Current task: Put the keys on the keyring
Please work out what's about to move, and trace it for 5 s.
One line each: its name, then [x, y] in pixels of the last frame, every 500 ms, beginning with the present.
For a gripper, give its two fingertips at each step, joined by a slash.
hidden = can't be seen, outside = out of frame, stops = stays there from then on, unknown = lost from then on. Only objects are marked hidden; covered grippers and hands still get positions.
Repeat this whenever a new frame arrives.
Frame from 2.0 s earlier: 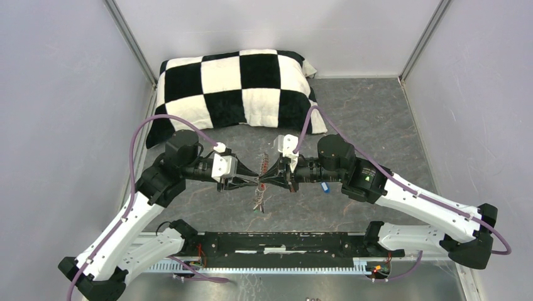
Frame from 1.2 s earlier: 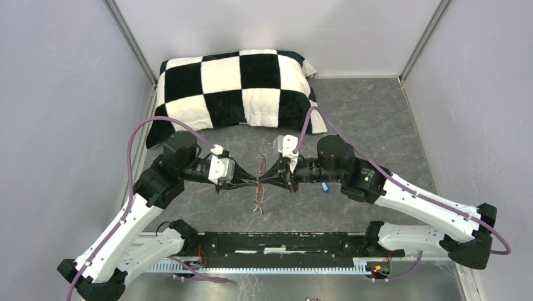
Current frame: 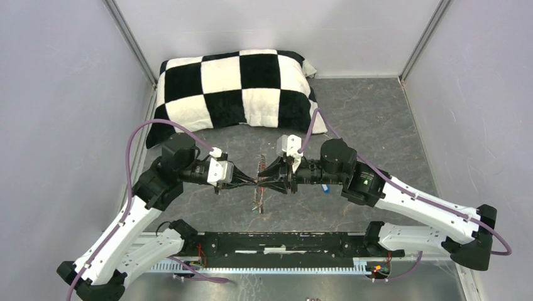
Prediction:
key with blue tag: [325, 186] [325, 186] hidden hidden [317, 191] [313, 200] [311, 204] [313, 205] [314, 206] [314, 206] hidden
robot's right gripper: [257, 182]/[258, 174] [281, 154]/[291, 140] [317, 192]/[332, 185] [320, 184]/[326, 182] [313, 186]/[313, 186] [305, 198]/[306, 198] [312, 197]/[319, 193] [304, 199]/[312, 195] [306, 201]/[312, 194] [305, 205]/[309, 199] [306, 202]/[306, 202]

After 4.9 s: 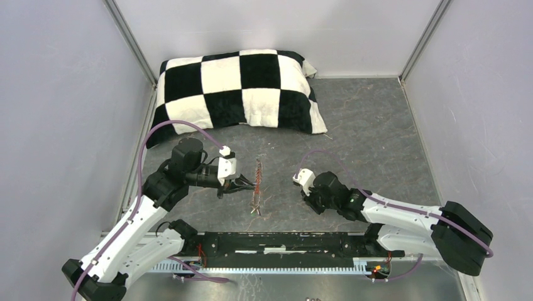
robot's right gripper: [306, 202]/[306, 202] [303, 197]/[303, 196] [305, 208]/[310, 202] [301, 213]/[306, 209] [299, 210]/[303, 202] [299, 201]/[301, 189] [303, 215]/[302, 205] [302, 213]/[302, 206] [301, 211]/[300, 206] [299, 202]/[299, 202] [284, 190]/[284, 190]

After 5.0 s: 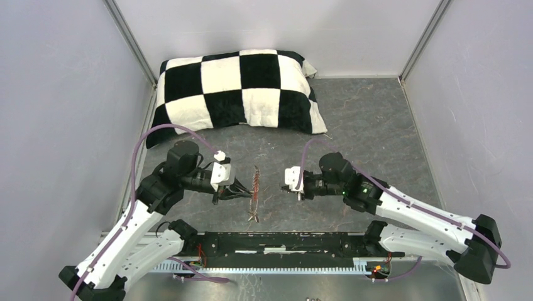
large keyring with red handle: [255, 192] [260, 200] [264, 200] [265, 198] [266, 197] [267, 192] [270, 185] [270, 182] [270, 178] [270, 173] [271, 167]
key with blue tag: hidden hidden [274, 181] [274, 184] [273, 186] [274, 189] [275, 188] [275, 186] [274, 182] [274, 174] [274, 167]
robot's left gripper: [252, 195]/[252, 195] [255, 203]/[255, 203] [259, 203]/[259, 203] [260, 198]/[260, 198] [263, 193]/[263, 193] [264, 191]/[264, 191] [267, 185]/[267, 185] [267, 183]/[267, 183] [266, 180]/[266, 180] [267, 166]/[267, 166] [266, 166]/[266, 166]
robot's right gripper: [282, 189]/[282, 189] [280, 188]/[280, 188] [277, 183]/[277, 183] [270, 188]/[270, 188] [270, 190]/[270, 190] [269, 187]/[269, 187] [273, 184]/[273, 184] [273, 185]/[273, 185] [273, 180]/[273, 180] [273, 166]/[273, 166] [274, 161]/[274, 161]

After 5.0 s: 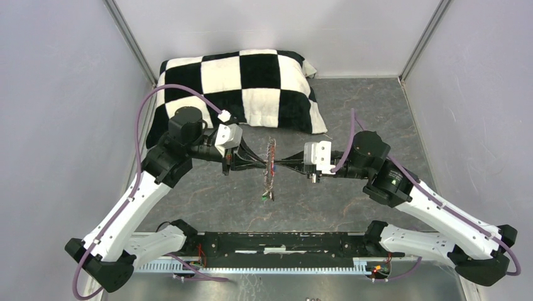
large keyring with red handle: [271, 166] [270, 164] [270, 162] [270, 161] [268, 161] [265, 163] [264, 168] [264, 175] [263, 184] [267, 189] [267, 191]
robot's left gripper: [266, 166]/[266, 166] [266, 165]/[266, 165] [266, 162]/[266, 162] [266, 160]/[266, 160] [265, 161]/[265, 161] [264, 163]/[264, 163] [261, 170]/[261, 170] [259, 176]/[259, 176] [260, 181]/[260, 181] [263, 186]/[263, 186] [267, 182]/[267, 182]
robot's right gripper: [274, 161]/[274, 161] [273, 161]/[273, 161] [271, 160]/[271, 160] [271, 160]/[271, 160] [269, 160]/[269, 160] [268, 160]/[268, 160] [272, 162]/[272, 162] [268, 171]/[268, 171] [267, 161]/[267, 161] [269, 158]/[269, 158] [274, 169]/[274, 169]

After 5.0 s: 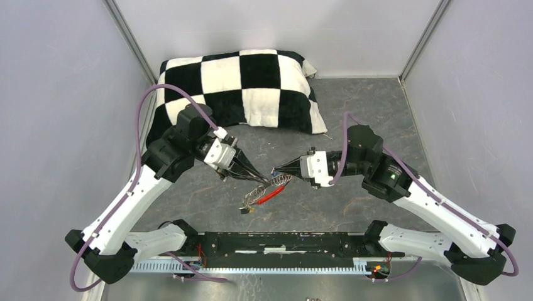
large keyring with red handle: [267, 191] [275, 191] [272, 190] [271, 194] [270, 199] [273, 197] [275, 196] [277, 195] [279, 195] [276, 192] [272, 196]
key with blue tag: [273, 172] [276, 170] [272, 178] [272, 181] [272, 185] hidden hidden hidden hidden [272, 178] [273, 178]
robot's right gripper: [275, 169]/[275, 169] [276, 167]/[276, 167] [275, 176]/[275, 176] [274, 182]/[274, 182] [275, 185]/[275, 185] [275, 185]/[275, 185] [275, 184]/[275, 184] [276, 181]/[276, 181] [275, 182]/[275, 182] [273, 180]/[273, 180] [274, 177]/[274, 177]

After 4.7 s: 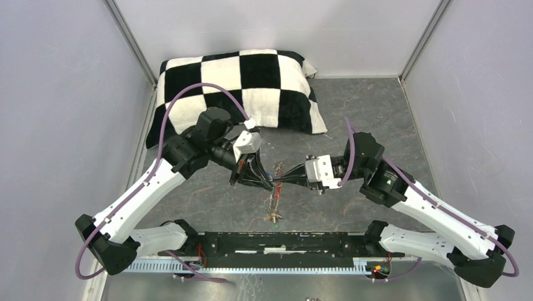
large keyring with red handle: [277, 190] [267, 202] [269, 199] [271, 198] [272, 198] [274, 197] [275, 196] [277, 195] [279, 194] [276, 194] [269, 195]

